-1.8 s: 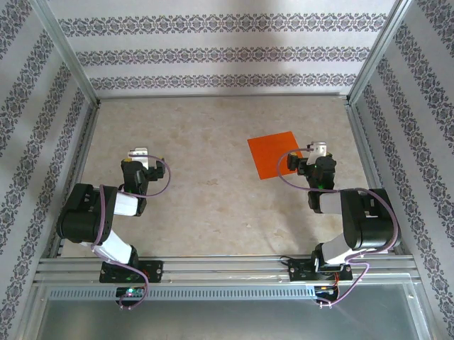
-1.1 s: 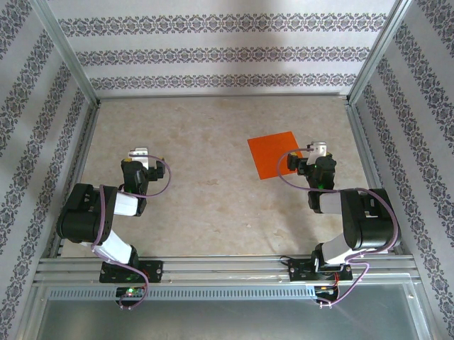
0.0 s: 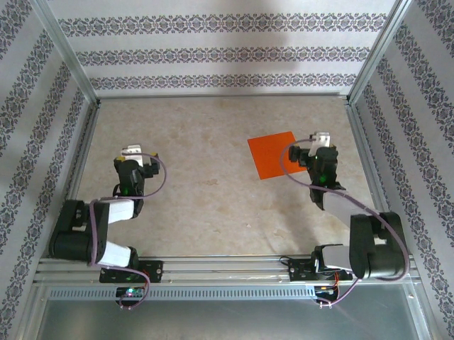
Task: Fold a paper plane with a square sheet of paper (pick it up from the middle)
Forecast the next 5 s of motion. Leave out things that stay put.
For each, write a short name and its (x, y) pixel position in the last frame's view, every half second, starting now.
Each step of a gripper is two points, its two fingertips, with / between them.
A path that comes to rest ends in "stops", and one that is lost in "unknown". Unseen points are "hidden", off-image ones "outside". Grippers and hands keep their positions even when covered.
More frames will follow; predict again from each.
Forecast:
orange paper sheet: (277, 154) (277, 154) (277, 154) (267, 161) (221, 193) stops
robot's left gripper: (126, 156)/(151, 154) (131, 148)/(153, 137) (151, 151)/(169, 141) (150, 153)/(169, 143) (153, 158)/(171, 147) (168, 164)/(189, 156) (203, 186)/(228, 183) (211, 192)/(234, 191) (211, 193)/(233, 192) (211, 193)/(231, 193) (214, 193)/(226, 193)
robot's right gripper: (296, 144)/(321, 145) (268, 139)/(287, 147) (259, 141)/(278, 151) (252, 148)/(270, 160) (211, 175)/(225, 191) (232, 157)/(250, 173) (273, 160)/(295, 172) (275, 168)/(297, 179) stops

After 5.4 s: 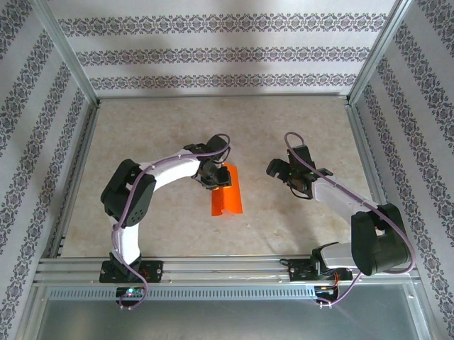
orange paper sheet: (226, 189) (234, 183) (239, 180) (236, 184) (235, 184) (233, 185) stops
robot's left gripper: (222, 187)/(228, 186) (236, 168)/(240, 166) (233, 179)/(237, 178) (229, 184)/(232, 183) (227, 184)/(232, 183) (218, 187)/(231, 183) (217, 189)/(224, 187) stops
robot's right gripper: (273, 169)/(294, 180) (273, 167)/(293, 179) (263, 170)/(276, 178) (244, 182)/(246, 183) (240, 187)/(242, 188) (240, 187)/(241, 188) (239, 183)/(244, 186) (255, 178)/(262, 183) (269, 182)/(275, 188) (277, 181)/(283, 188) (268, 185)/(274, 189)

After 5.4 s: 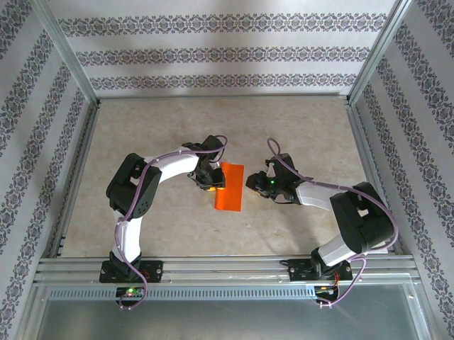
robot's left gripper: (216, 190)/(221, 189) (216, 190)/(221, 189) (216, 190)/(221, 189) (216, 189)/(222, 188) (218, 173)/(225, 171) (213, 187)/(225, 185) (212, 188)/(220, 187) stops
robot's right gripper: (246, 184)/(251, 187) (235, 184)/(239, 187) (233, 187)/(237, 190) (235, 189)/(237, 191) (236, 191)/(237, 191) (235, 190)/(237, 191) (239, 179)/(245, 183) (250, 179)/(256, 183) (247, 183)/(253, 187) (234, 183)/(237, 184) (230, 187)/(231, 188)

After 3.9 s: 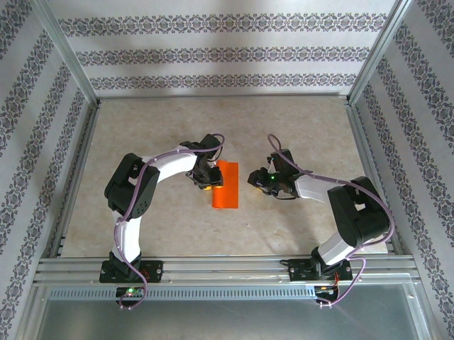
robot's left gripper: (212, 188)/(219, 187) (212, 188)/(219, 187) (212, 189)/(219, 187) (211, 187)/(219, 186) (223, 172)/(227, 171) (221, 185)/(223, 184) (216, 185)/(219, 185) (208, 177)/(211, 176) (216, 191)/(218, 190) (209, 190)/(211, 189) (214, 199)/(217, 198)
robot's right gripper: (249, 182)/(254, 185) (236, 183)/(240, 185) (230, 186)/(231, 186) stops

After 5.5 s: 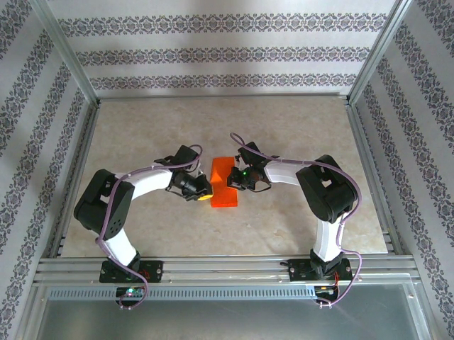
robot's left gripper: (210, 197)/(212, 196) (216, 199)/(218, 198) (207, 207)/(209, 206) (214, 206)/(216, 205) (212, 198)/(214, 198) (216, 182)/(218, 182) (209, 177)/(211, 176) (216, 168)/(218, 167) (213, 170)/(215, 169) (205, 163)/(207, 162) (217, 164)/(219, 163)

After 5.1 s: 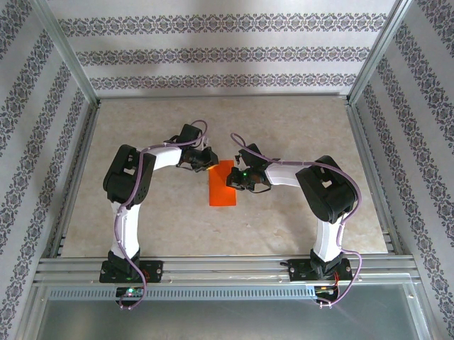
robot's left gripper: (216, 165)/(217, 164) (200, 156)/(201, 155) (208, 161)/(210, 160) (210, 173)/(212, 172) (210, 173)/(212, 172) (210, 175)/(212, 174) (213, 181)/(214, 180) (213, 181)/(214, 180) (214, 174)/(216, 174) (200, 166)/(206, 164) (200, 172)/(207, 168)
robot's right gripper: (229, 188)/(230, 188) (229, 188)/(229, 188) (228, 187)/(229, 187) (230, 189)/(231, 189) (215, 195)/(215, 195) (215, 198)/(215, 198) (215, 198)/(215, 198) (221, 211)/(221, 211) (227, 208)/(228, 208) (222, 173)/(225, 174) (221, 172)/(224, 173)

